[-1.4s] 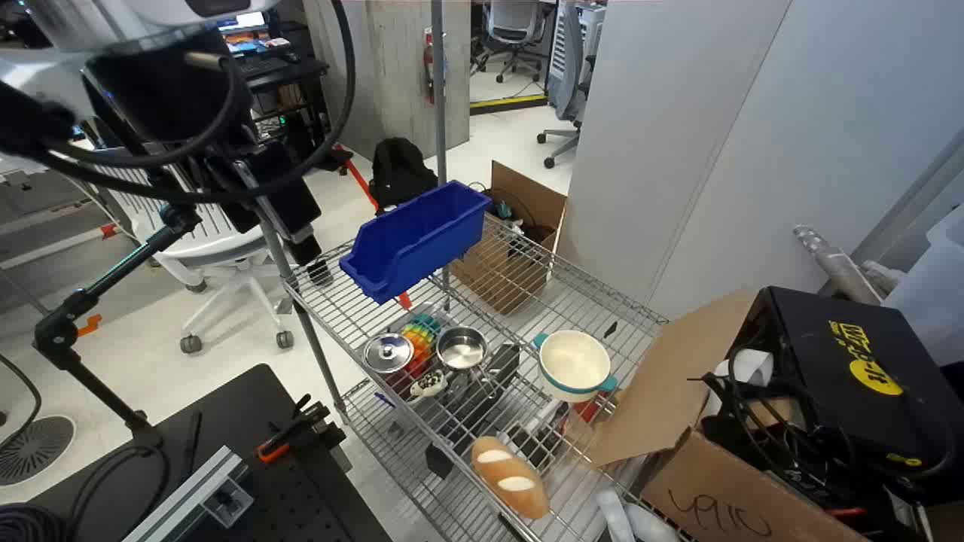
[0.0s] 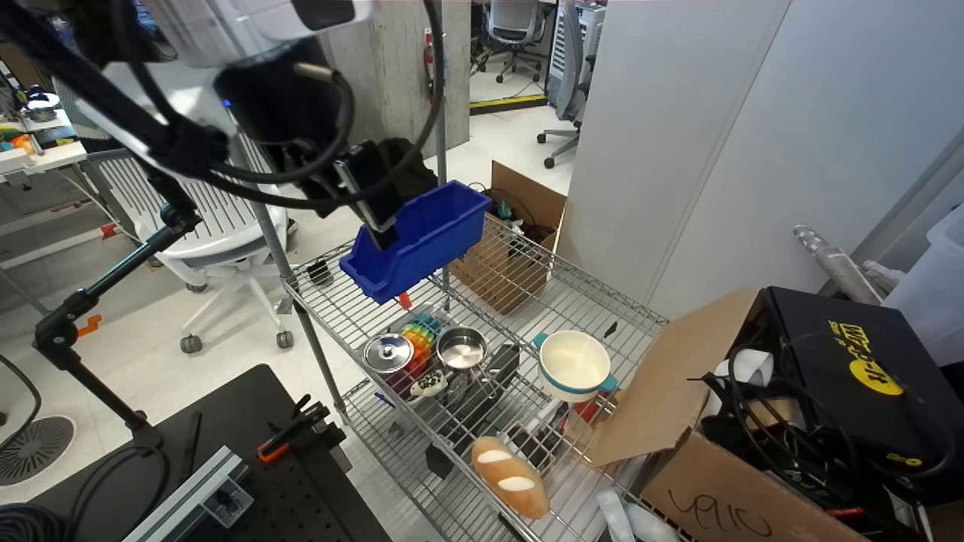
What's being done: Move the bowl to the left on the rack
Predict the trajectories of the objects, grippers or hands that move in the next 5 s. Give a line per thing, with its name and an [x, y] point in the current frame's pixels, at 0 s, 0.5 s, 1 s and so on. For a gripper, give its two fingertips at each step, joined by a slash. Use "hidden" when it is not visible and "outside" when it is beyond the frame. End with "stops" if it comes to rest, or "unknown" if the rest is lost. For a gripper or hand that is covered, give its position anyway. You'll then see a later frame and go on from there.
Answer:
teal and cream bowl with handles: [574, 366] [574, 366] [574, 366] [574, 366] [574, 366] [574, 366] [574, 366] [575, 367] [558, 381] [580, 368] [553, 318]
gripper: [389, 243]/[333, 214] [516, 250]/[459, 216] [573, 293]/[524, 259] [582, 334]/[540, 303] [595, 334]/[562, 299] [578, 343]/[558, 305] [569, 358]/[553, 318] [555, 360]/[547, 339] [543, 356]/[541, 352] [564, 339]/[563, 336] [536, 292]/[534, 289]

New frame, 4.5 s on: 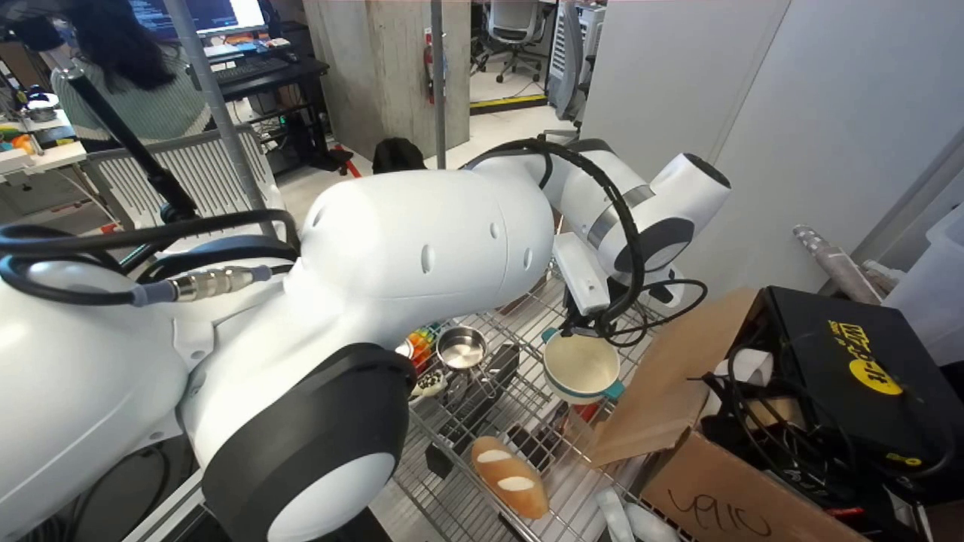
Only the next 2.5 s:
teal and cream bowl with handles: [581, 367] [549, 316] [490, 288] [481, 293] [483, 299] [485, 301]
gripper: [565, 337]/[564, 334] [531, 288]/[530, 286] [471, 268]/[470, 267] [462, 276]/[460, 275] [463, 285]/[459, 282] [472, 282]/[452, 267]

